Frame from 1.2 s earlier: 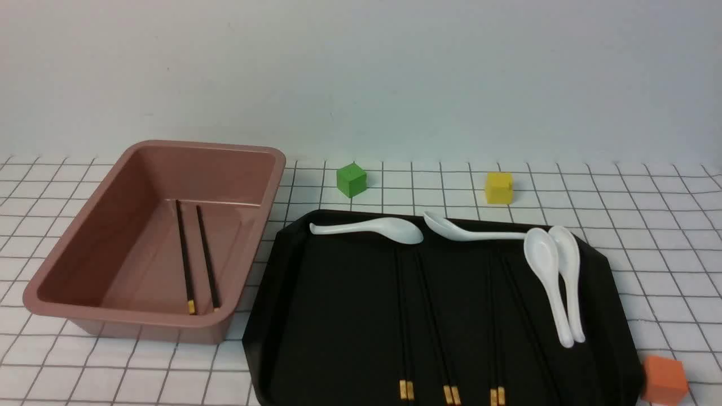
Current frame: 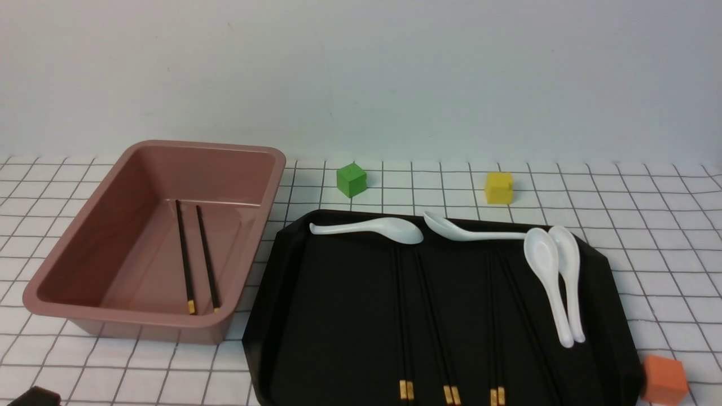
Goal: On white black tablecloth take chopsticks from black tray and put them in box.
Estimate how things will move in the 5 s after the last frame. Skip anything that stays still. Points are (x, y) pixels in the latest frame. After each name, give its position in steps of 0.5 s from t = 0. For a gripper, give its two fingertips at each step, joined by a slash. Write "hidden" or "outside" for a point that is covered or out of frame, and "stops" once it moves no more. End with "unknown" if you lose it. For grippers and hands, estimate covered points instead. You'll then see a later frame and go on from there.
pair of black gold-banded chopsticks: (403, 326) (403, 326) (403, 326) (403, 326) (403, 326) (374, 291) (279, 217) (195, 230) (196, 251) (202, 258) (202, 258)
single black gold-tipped chopstick: (185, 257) (185, 257) (185, 257) (185, 257) (185, 257) (185, 257) (185, 257) (185, 257) (174, 258) (166, 258) (166, 258)
robot's left gripper: outside/(49, 405) outside outside (369, 353)/(383, 353) (384, 355)/(421, 357) (398, 377)/(410, 377) (277, 221)/(292, 219) (167, 238)/(183, 236) (127, 193)/(128, 193) (26, 336)/(26, 336) outside

